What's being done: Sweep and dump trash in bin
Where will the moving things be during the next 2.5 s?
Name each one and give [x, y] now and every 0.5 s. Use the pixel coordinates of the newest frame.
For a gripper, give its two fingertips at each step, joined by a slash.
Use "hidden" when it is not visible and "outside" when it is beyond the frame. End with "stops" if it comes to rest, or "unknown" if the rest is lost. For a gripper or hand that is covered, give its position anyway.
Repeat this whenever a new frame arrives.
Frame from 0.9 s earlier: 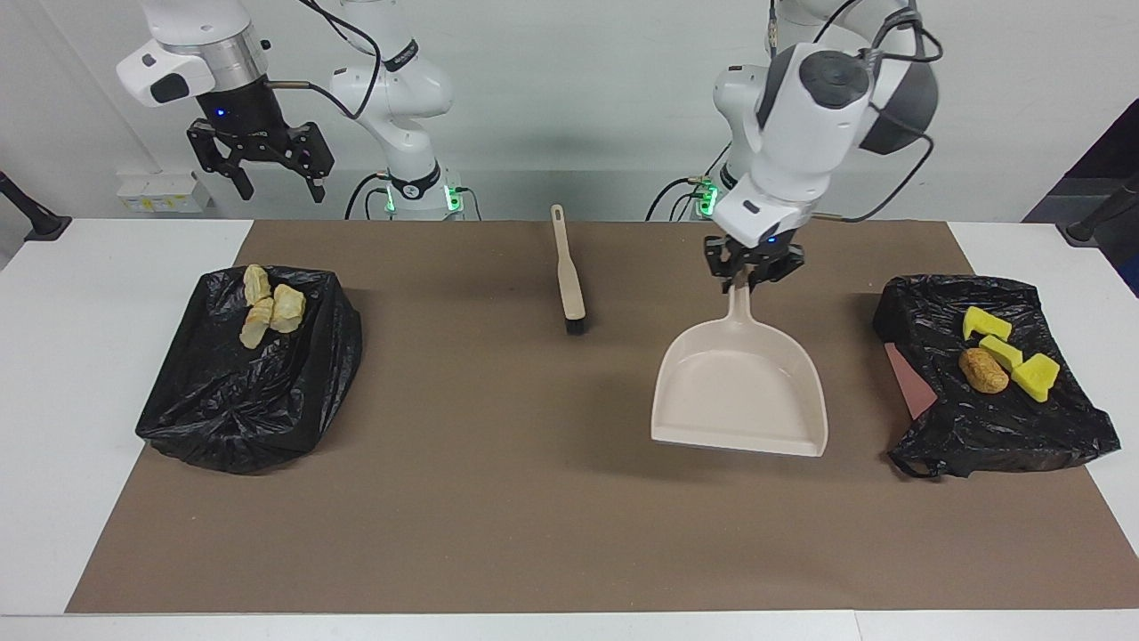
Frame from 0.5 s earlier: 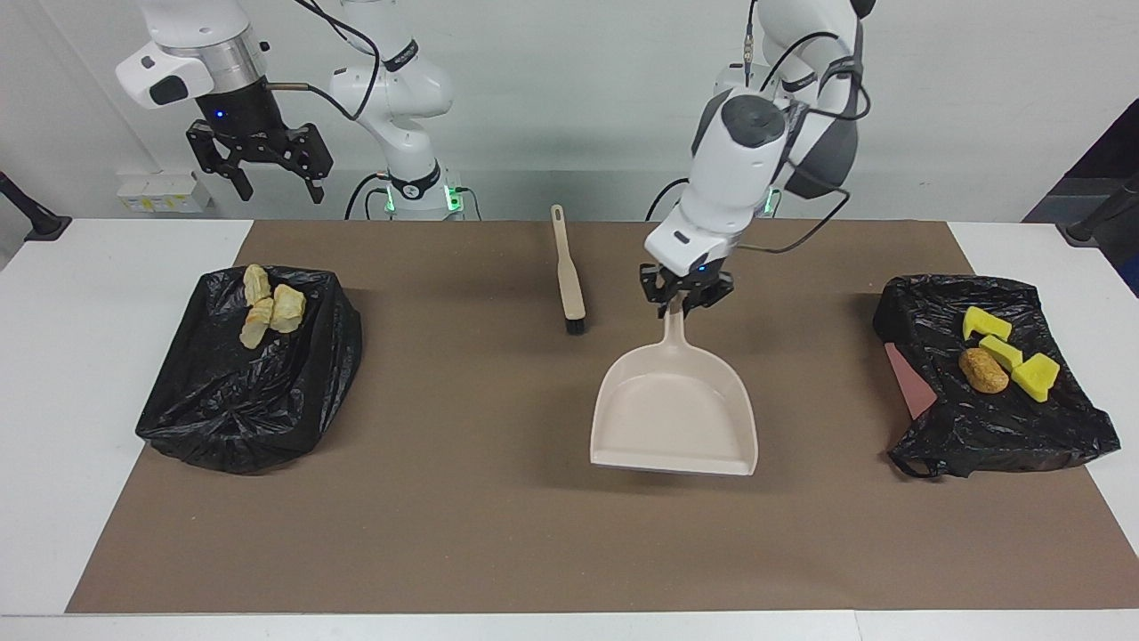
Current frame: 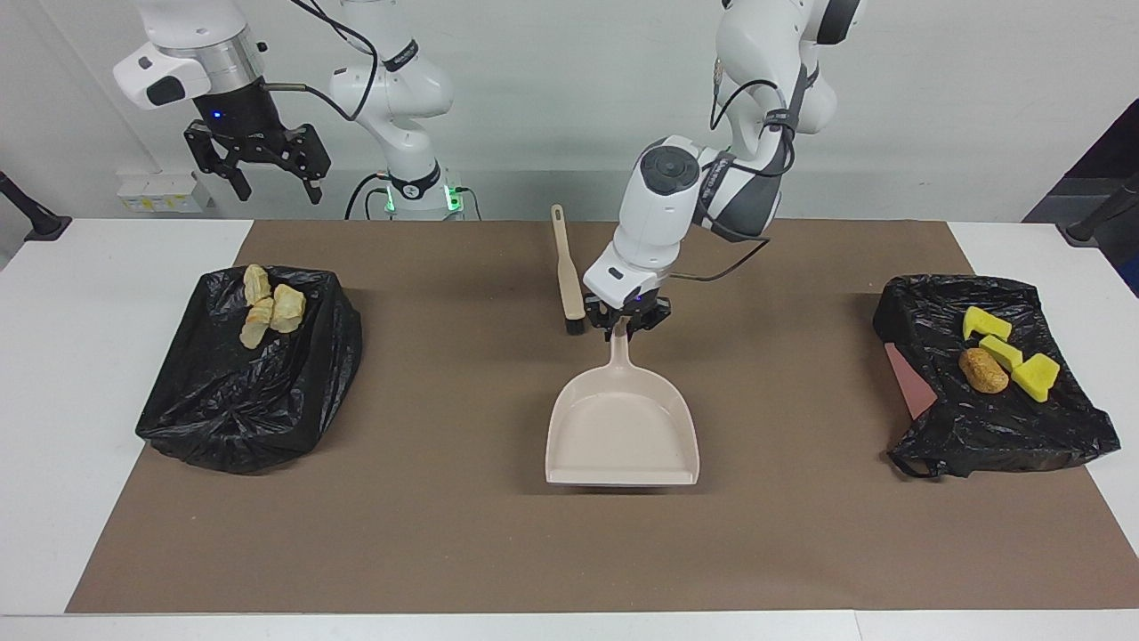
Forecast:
beige dustpan: [621, 417] [618, 420] [584, 418] stops
robot's left gripper: [609, 338]/[626, 339] [575, 349]/[594, 350] [590, 340]/[641, 339] [701, 341]/[756, 342] [800, 319]/[858, 324] [870, 272]/[930, 279]

